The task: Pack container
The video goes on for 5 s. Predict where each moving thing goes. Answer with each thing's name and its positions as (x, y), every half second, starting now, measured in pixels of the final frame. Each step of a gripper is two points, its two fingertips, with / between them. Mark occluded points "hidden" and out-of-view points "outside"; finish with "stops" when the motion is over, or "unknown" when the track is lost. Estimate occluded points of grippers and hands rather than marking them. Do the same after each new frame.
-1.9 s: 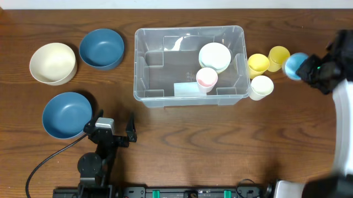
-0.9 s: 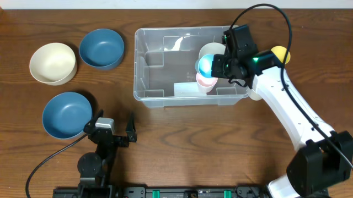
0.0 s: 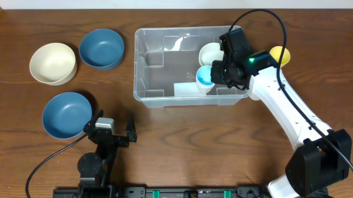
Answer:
white cup: (261, 88) (261, 88) (261, 88) (261, 88) (261, 90) (260, 95) (247, 89) (230, 81) (213, 72) (207, 74) (206, 76)
robot's right gripper: (215, 75)/(221, 76) (217, 74)/(225, 75) (262, 79)/(270, 82) (266, 90)/(274, 94) (264, 92)/(270, 95) (269, 98)/(269, 98) (284, 75)/(284, 75) (240, 57)/(240, 57) (219, 69)/(219, 69) (212, 72)/(229, 75) (213, 69)/(234, 72)

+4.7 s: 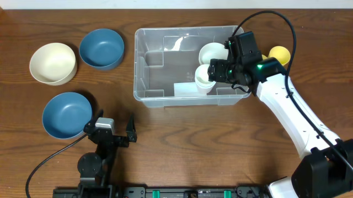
yellow cup: (257, 66) (257, 66) (257, 66) (257, 66) (257, 69) (258, 71) (257, 65) (229, 61) (211, 71) (207, 73) (206, 74)
robot's right gripper: (209, 71)/(230, 73) (237, 60)/(258, 67) (263, 64)/(280, 74) (263, 69)/(272, 75) (264, 72)/(269, 75) (264, 77)/(264, 77) (277, 68)/(277, 68) (235, 62)/(235, 62) (219, 71)/(219, 71) (203, 72)/(227, 73) (246, 51)/(271, 59)

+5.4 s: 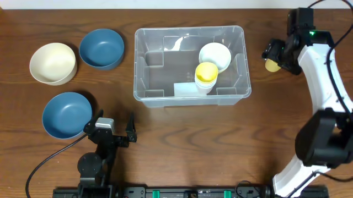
yellow cup: (278, 59) (278, 59) (277, 60) (278, 61) (265, 46) (221, 52) (214, 61) (206, 70) stops
robot's right gripper: (268, 56)/(289, 67) (277, 57)/(295, 69) (276, 65)/(287, 73) (284, 70)/(284, 70) (283, 45)/(283, 45) (223, 59)/(223, 59) (217, 71)/(222, 72) (204, 69)/(231, 72) (274, 49)/(300, 63) (309, 53)/(336, 72) (309, 53)/(336, 72)

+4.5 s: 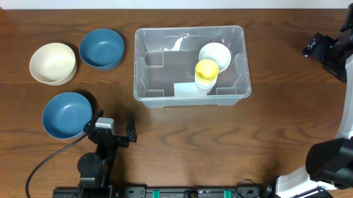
blue bowl: (67, 115) (67, 115) (67, 115) (67, 115) (67, 115) (70, 118) (76, 103) (108, 74) (154, 60) (162, 61) (169, 66)
robot's left gripper: (103, 109)/(132, 113) (106, 113)/(133, 115) (91, 101)/(121, 97) (82, 106)/(108, 97) (84, 110)/(97, 103) (93, 106)/(93, 105) (87, 86)/(88, 86) (139, 73)/(139, 73) (175, 72)/(176, 72) (185, 74)/(185, 75) (184, 76)/(186, 78)

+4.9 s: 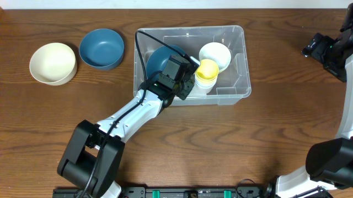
blue bowl: (101, 50) (101, 50) (101, 50) (101, 50) (101, 50) (101, 50) (90, 55) (85, 60) (74, 51) (105, 35) (157, 46)
cream bowl: (53, 64) (53, 64) (53, 64) (53, 64) (53, 64) (53, 64) (45, 66) (41, 67) stops
robot's left gripper: (186, 77)/(186, 78) (175, 68)/(183, 73) (138, 37)/(149, 40) (89, 45)/(103, 44) (102, 57)/(111, 58) (99, 57)/(115, 61) (109, 63)/(112, 65) (111, 65)/(111, 65) (101, 47)/(102, 47) (133, 40)/(134, 40) (181, 58)/(181, 59)

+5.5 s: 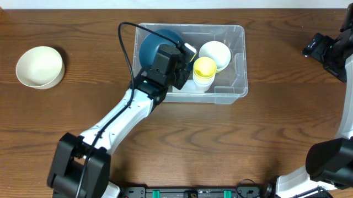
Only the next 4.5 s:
blue bowl: (162, 52) (169, 57) (174, 60) stops
cream bowl: (40, 68) (40, 68) (40, 68) (40, 68) (40, 68) (40, 69) (38, 73) (54, 64) (82, 44) (99, 32)
robot's left gripper: (183, 63)/(184, 63) (178, 52)/(193, 63) (125, 30)/(149, 38) (44, 43)/(70, 39) (47, 59)/(69, 55) (54, 64)/(68, 61) (61, 69)/(63, 69) (77, 61)/(78, 61) (91, 32)/(91, 32) (159, 40)/(159, 41)

